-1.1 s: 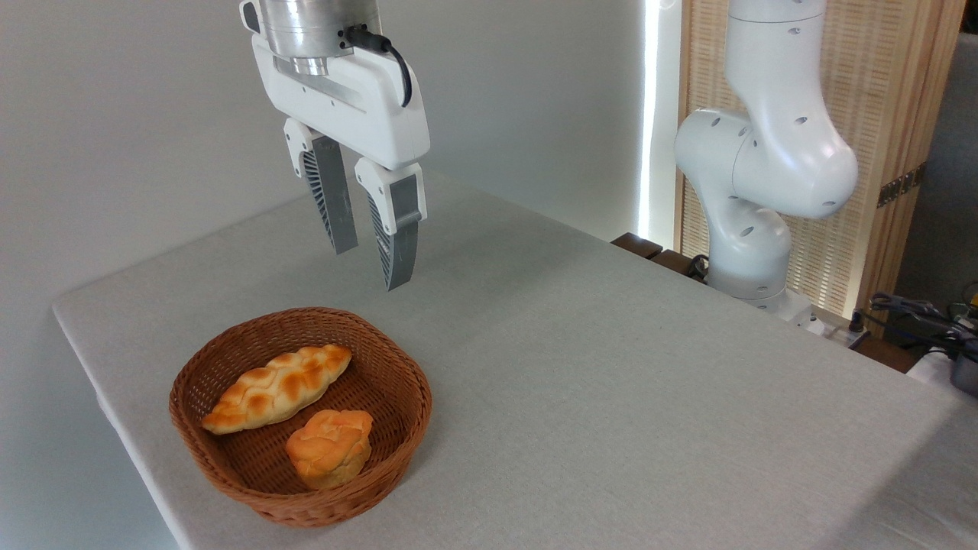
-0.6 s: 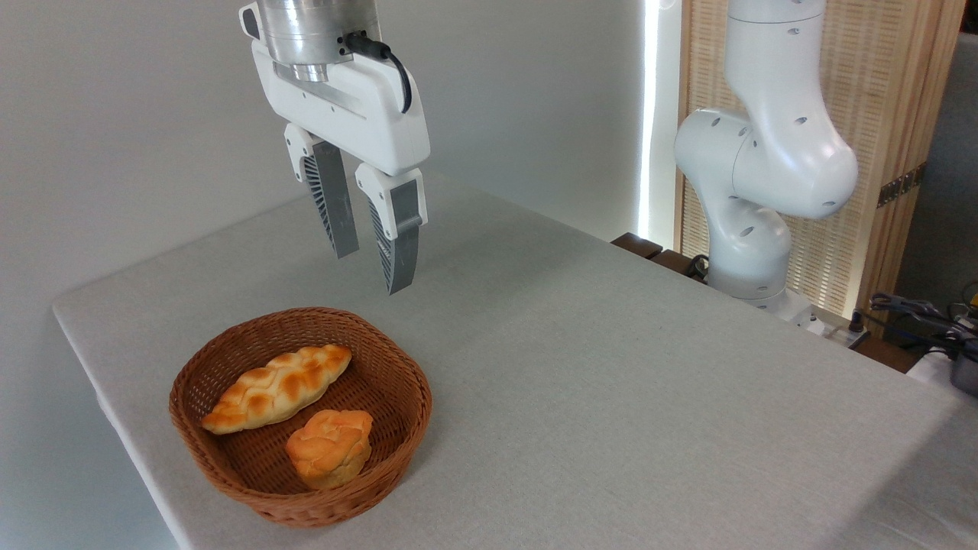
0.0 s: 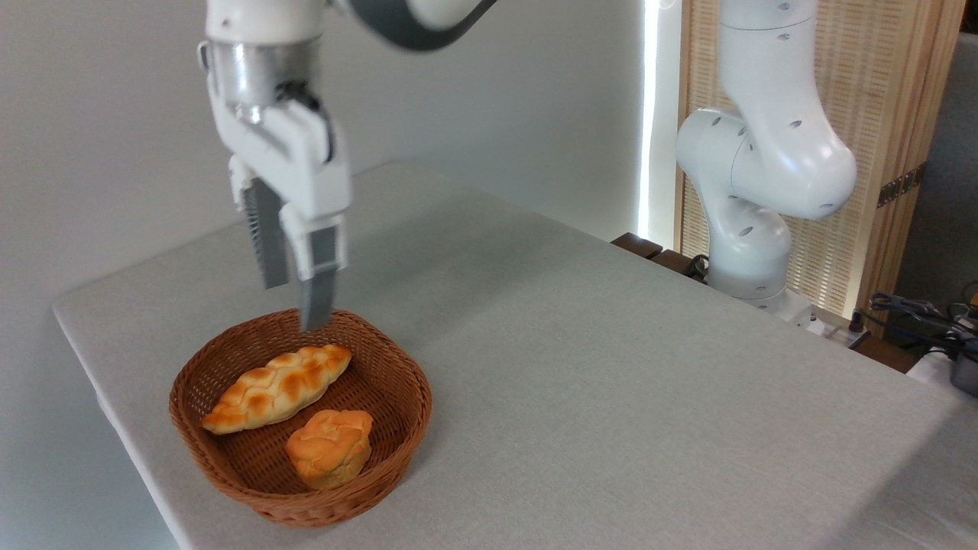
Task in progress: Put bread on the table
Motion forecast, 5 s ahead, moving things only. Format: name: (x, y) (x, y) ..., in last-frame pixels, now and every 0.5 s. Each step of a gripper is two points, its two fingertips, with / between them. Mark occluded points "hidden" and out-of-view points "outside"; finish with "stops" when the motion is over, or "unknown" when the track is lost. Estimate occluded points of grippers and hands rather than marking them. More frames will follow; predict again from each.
long braided bread loaf: (278, 388) (278, 388) (278, 389) (278, 389) (280, 391) (278, 390) (304, 341) (417, 277) (452, 273) (462, 304) (462, 307)
white gripper with grey fingers: (277, 284)/(316, 327) (266, 339)/(295, 382) (270, 348)/(294, 388) (274, 357)/(292, 394) (280, 365)/(295, 402) (283, 371)/(292, 388) (309, 318)/(321, 332) (414, 257)/(428, 269) (448, 257)/(460, 267) (422, 277)/(445, 301) (347, 238)/(374, 269)

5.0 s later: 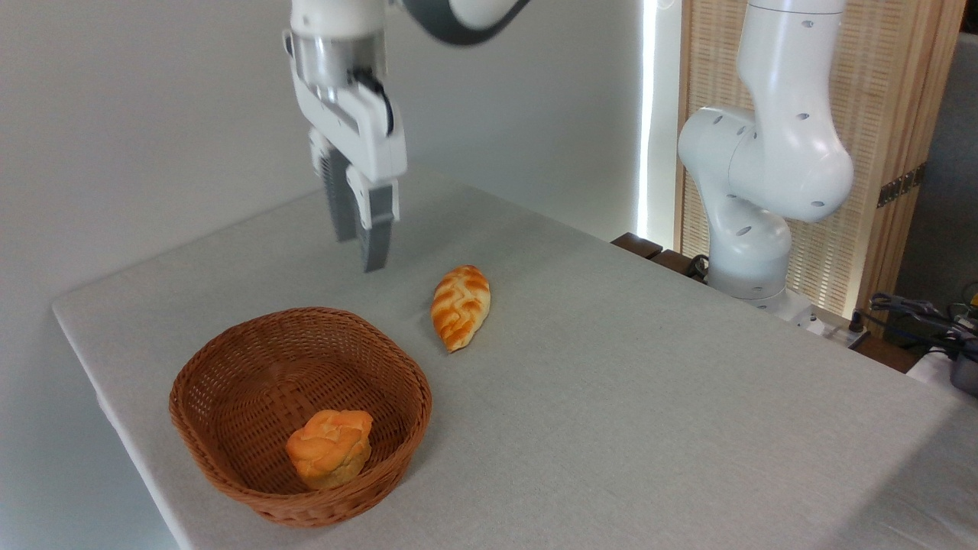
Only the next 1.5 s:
white gripper with grey fingers: (347, 238)/(374, 269) (293, 238)/(339, 277) (310, 256)/(360, 291) (324, 270)/(376, 302)

